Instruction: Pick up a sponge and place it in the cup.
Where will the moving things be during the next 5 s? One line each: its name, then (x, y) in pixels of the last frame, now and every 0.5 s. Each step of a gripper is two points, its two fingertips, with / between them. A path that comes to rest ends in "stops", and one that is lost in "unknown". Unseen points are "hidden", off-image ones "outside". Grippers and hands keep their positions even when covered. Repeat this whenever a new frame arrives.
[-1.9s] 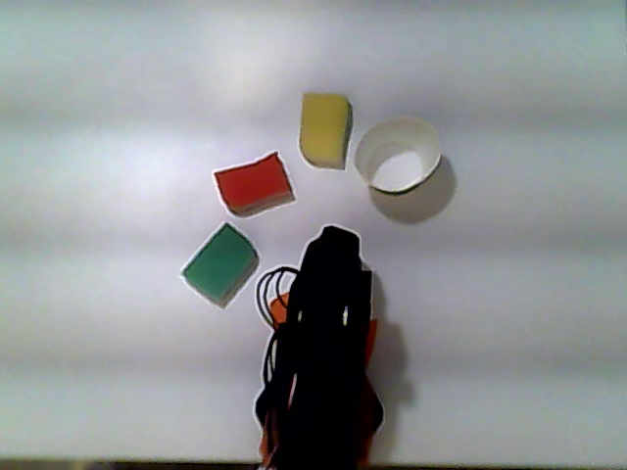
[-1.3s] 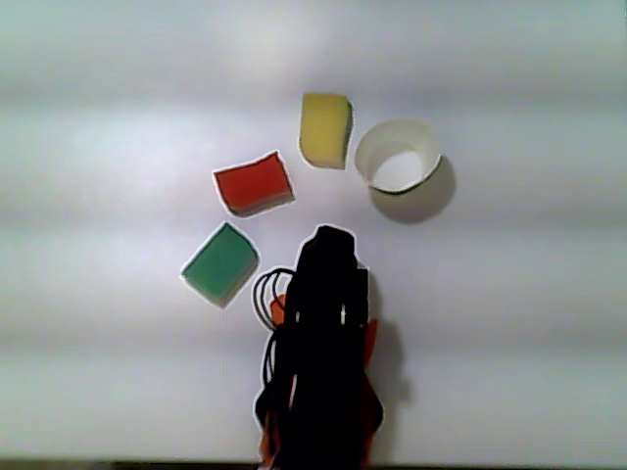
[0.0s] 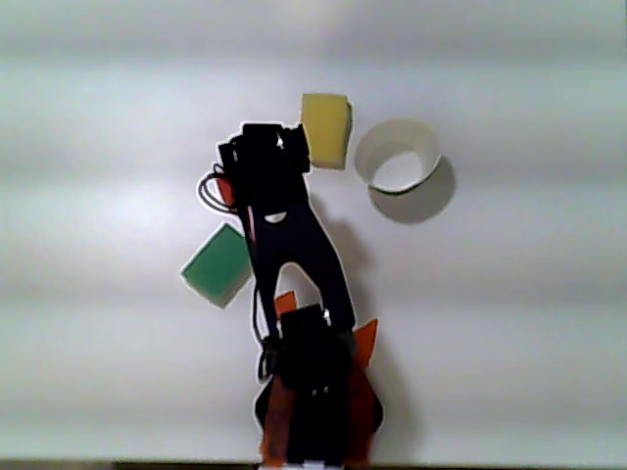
red sponge: (255, 185) hidden hidden hidden hidden hidden (272, 145) (330, 133) (386, 132) (407, 136) hidden
black robot gripper: (270, 166)/(274, 211) (256, 150)/(264, 203) (249, 150)/(259, 206) (250, 157)/(260, 212) (253, 162)/(261, 211) (254, 168)/(261, 206) (264, 141)/(270, 176) (327, 117)/(331, 150) (382, 117)/(384, 148) (400, 119)/(401, 152) (394, 115)/(396, 154)

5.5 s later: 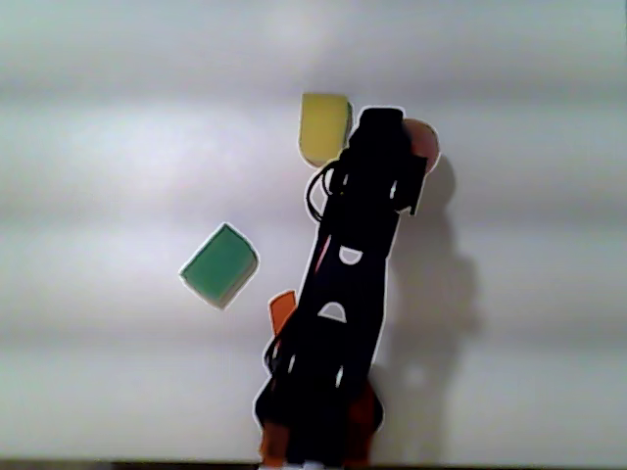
black robot gripper: (388, 112)/(392, 157) (374, 137)/(376, 169) (359, 163)/(360, 180) (346, 187)/(346, 194) (336, 207)/(336, 214) (325, 226)/(325, 234) stops

